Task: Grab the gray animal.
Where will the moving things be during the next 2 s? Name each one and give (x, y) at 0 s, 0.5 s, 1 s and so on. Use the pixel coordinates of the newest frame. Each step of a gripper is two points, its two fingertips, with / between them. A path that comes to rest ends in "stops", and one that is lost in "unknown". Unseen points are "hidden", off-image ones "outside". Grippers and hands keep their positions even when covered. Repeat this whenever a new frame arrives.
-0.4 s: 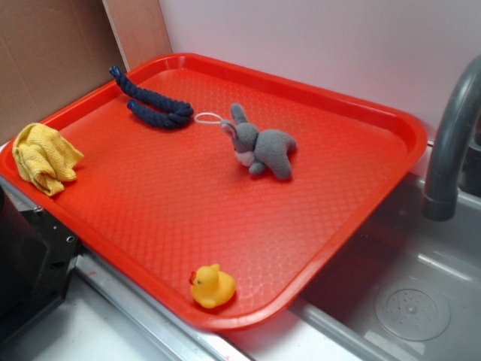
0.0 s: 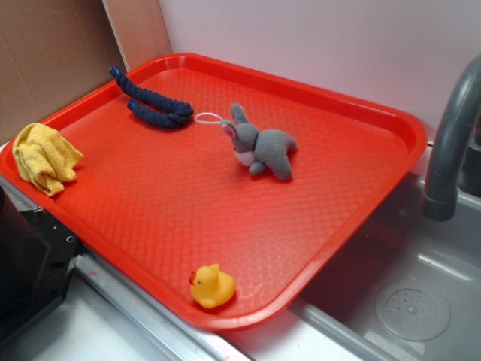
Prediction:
robot's right gripper: outside/(37, 10) (154, 56)/(168, 91) (263, 105)/(245, 143) (287, 156)/(264, 187) (241, 133)/(231, 159)

